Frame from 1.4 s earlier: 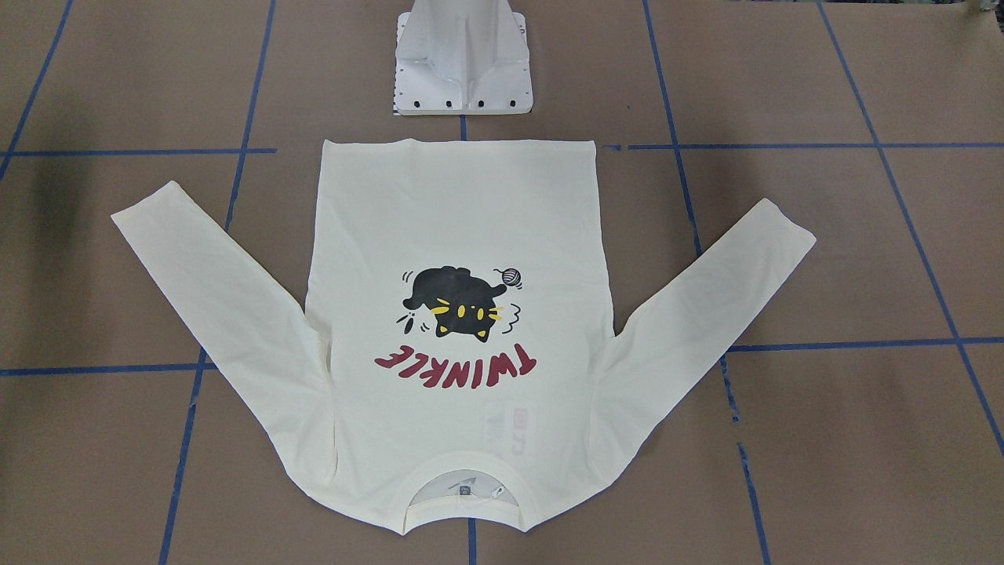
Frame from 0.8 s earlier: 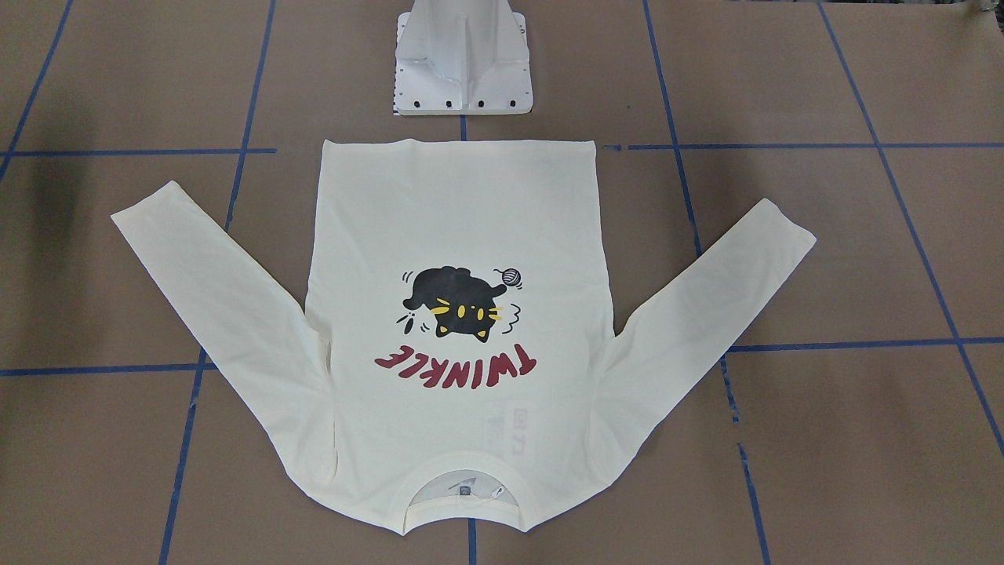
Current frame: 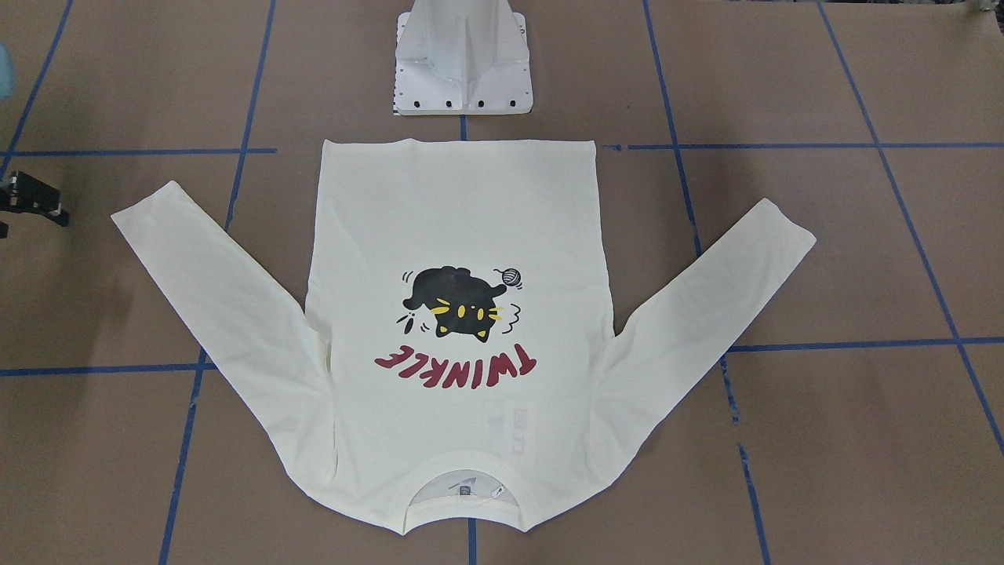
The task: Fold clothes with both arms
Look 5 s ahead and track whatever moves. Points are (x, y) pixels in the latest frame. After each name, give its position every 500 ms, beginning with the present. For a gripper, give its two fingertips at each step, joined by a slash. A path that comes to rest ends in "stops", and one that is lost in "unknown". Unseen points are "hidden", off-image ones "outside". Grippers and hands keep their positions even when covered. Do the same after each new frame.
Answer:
cream long-sleeved shirt: (463, 328) (463, 328) (463, 328) (463, 328) (463, 328) (463, 328) (472, 332) (482, 335) (487, 335) stops
robot's left gripper: outside outside outside outside outside outside outside outside outside/(1002, 194) outside/(965, 192) (923, 218)/(873, 207)
robot's right gripper: (61, 223)/(5, 234) (137, 205)/(88, 210) (138, 209)/(99, 209) (137, 214)/(100, 213) (138, 219)/(114, 219) (132, 214)/(131, 214) (203, 203)/(202, 203) (397, 223)/(396, 223) (581, 275)/(579, 274) (639, 284)/(615, 278) (604, 257)/(547, 242)

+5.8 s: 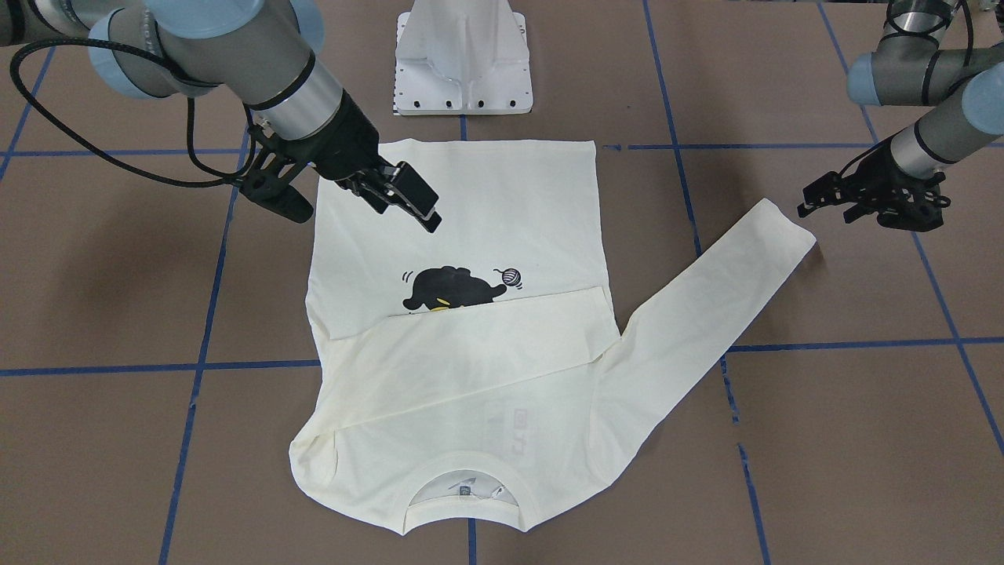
cream long-sleeved shirt: (493, 334) (493, 334) (493, 334) (493, 334) (493, 334) (492, 334) (488, 334) (478, 335) (467, 336) stops
robot's left gripper: (842, 220)/(800, 214) (830, 225)/(795, 221) (833, 238)/(799, 234) (827, 243)/(798, 239) (815, 242)/(803, 241) (804, 240)/(803, 240) (748, 204)/(748, 203) (557, 218)/(556, 218) (380, 274)/(380, 274) (358, 269)/(342, 271) (419, 247)/(392, 248)
robot's right gripper: (435, 227)/(388, 210) (409, 226)/(364, 208) (410, 226)/(364, 209) (410, 225)/(365, 208) (412, 223)/(367, 206) (415, 223)/(370, 206) (396, 219)/(352, 203) (338, 209)/(295, 195) (299, 195)/(256, 184) (284, 192)/(241, 180) (333, 197)/(289, 187)

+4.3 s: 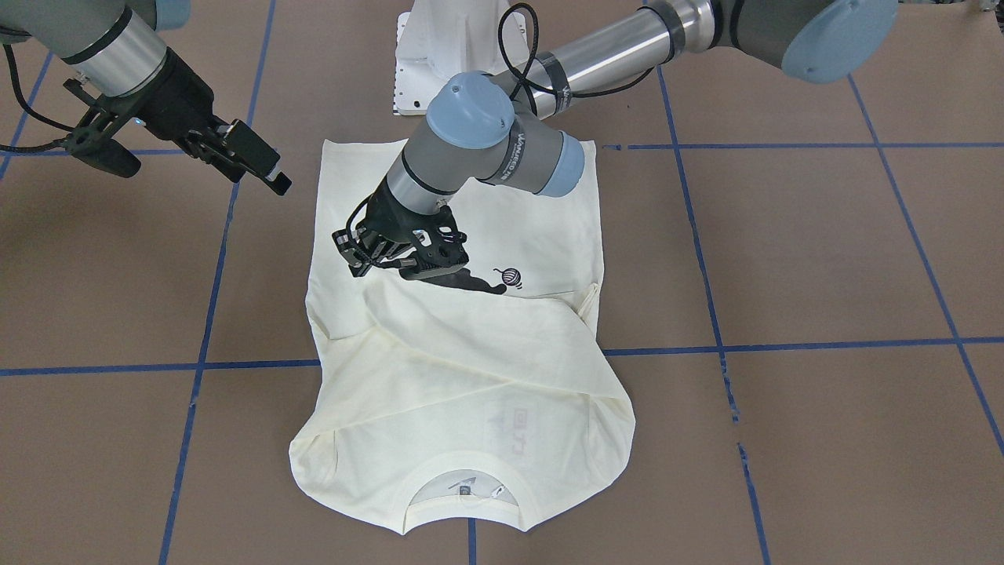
robot's left gripper: (357, 272)/(355, 272) (376, 265)/(346, 268) (461, 225)/(435, 226) (484, 217)/(458, 218) (488, 218)/(461, 219) (489, 218)/(461, 219) (489, 218)/(461, 219) (488, 215)/(459, 217) (512, 176)/(484, 181) (580, 145)/(554, 153) (598, 140)/(574, 150)
robot's right gripper: (287, 192)/(245, 180) (294, 195)/(251, 183) (373, 183)/(331, 173) (374, 166)/(334, 155) (360, 155)/(323, 142) (349, 147)/(317, 135) (339, 148)/(323, 142) (328, 144)/(327, 144) (339, 125)/(339, 125) (347, 118)/(347, 118) (347, 120)/(346, 120)

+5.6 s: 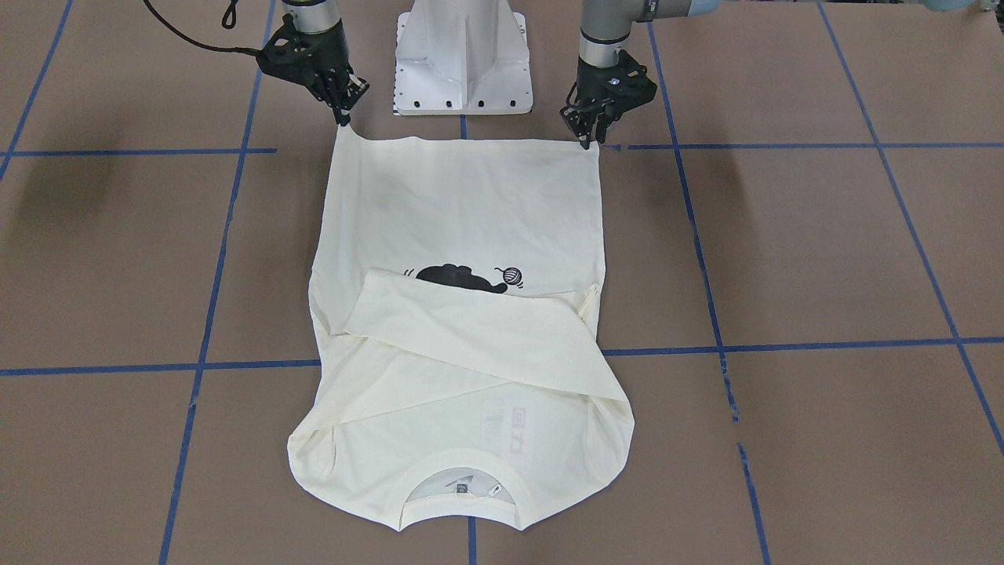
cream long-sleeved shirt: (463, 333) (463, 333) (459, 313) (459, 320) (461, 334) (463, 347) stops
robot's left gripper: (600, 143)/(584, 150) (591, 140)/(591, 140) (569, 99)/(569, 99) (560, 69)/(560, 69) (578, 164)/(578, 164) (615, 288)/(615, 288) (634, 370)/(634, 370) (637, 376)/(636, 376) (642, 359)/(624, 363) (646, 337)/(627, 340) (653, 337)/(628, 342)
robot's right gripper: (345, 124)/(344, 124) (345, 124)/(344, 124) (333, 107)/(332, 106) (314, 81)/(313, 81) (321, 172)/(320, 171) (306, 308)/(305, 307) (291, 389)/(290, 388) (306, 402)/(304, 401) (326, 369)/(311, 362) (306, 274)/(284, 264) (322, 258)/(298, 246)

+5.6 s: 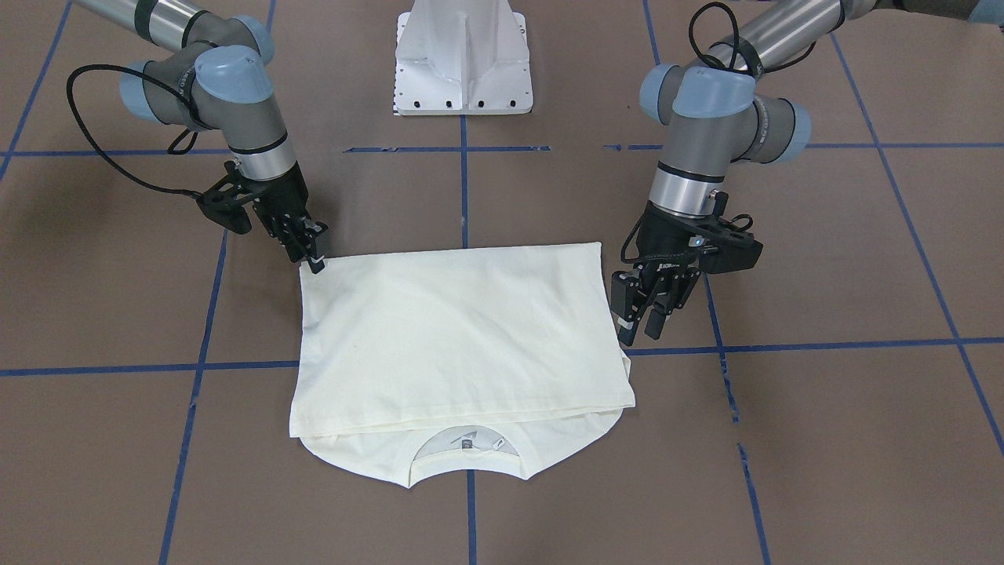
cream long-sleeved shirt: (463, 355) (462, 354) (462, 353) (449, 335) (413, 272) (378, 210) (370, 197) (370, 198) (370, 199) (375, 203) (394, 217)
robot's left gripper: (650, 338)/(625, 343) (650, 339)/(625, 345) (650, 339)/(625, 345) (649, 337)/(623, 344) (635, 328)/(610, 334) (569, 276)/(545, 279) (523, 211)/(501, 214) (530, 170)/(508, 176) (524, 170)/(503, 177) (524, 182)/(504, 189) (524, 199)/(509, 204)
robot's right gripper: (320, 271)/(299, 260) (316, 274)/(300, 265) (308, 266)/(308, 266) (307, 249)/(307, 249) (309, 174)/(309, 174) (325, 57)/(325, 56) (336, 47)/(313, 39) (349, 98)/(308, 80) (352, 126)/(311, 106) (350, 135)/(310, 114) (364, 149)/(325, 130)

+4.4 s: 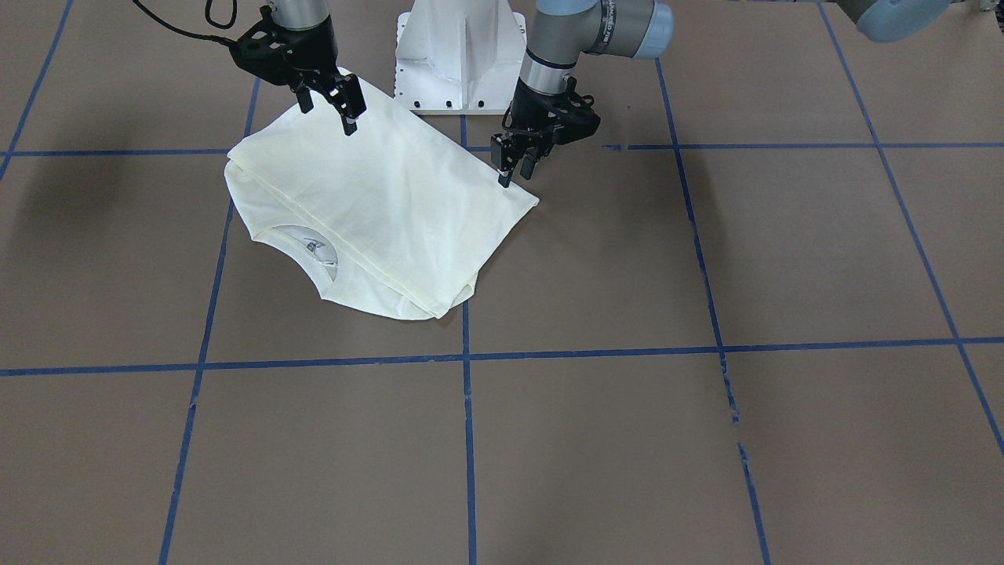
cream long-sleeved shirt: (370, 199) (390, 214) (410, 229) (430, 257) (452, 299) (466, 326) stops
robot's left gripper: (524, 180)/(503, 187) (523, 194)/(506, 200) (541, 235)/(540, 236) (578, 332)/(577, 332) (569, 438)/(567, 439) (539, 409)/(524, 415) (560, 357)/(546, 362) (554, 348)/(539, 352) (554, 348)/(540, 352) (553, 347)/(539, 352) (546, 333)/(531, 337)
robot's right gripper: (350, 133)/(310, 113) (362, 147)/(323, 127) (366, 151)/(328, 133) (369, 153)/(331, 135) (402, 151)/(363, 138) (418, 151)/(379, 139) (423, 177)/(386, 163) (427, 194)/(394, 180) (422, 197)/(397, 186) (410, 194)/(409, 194) (413, 186)/(413, 186)

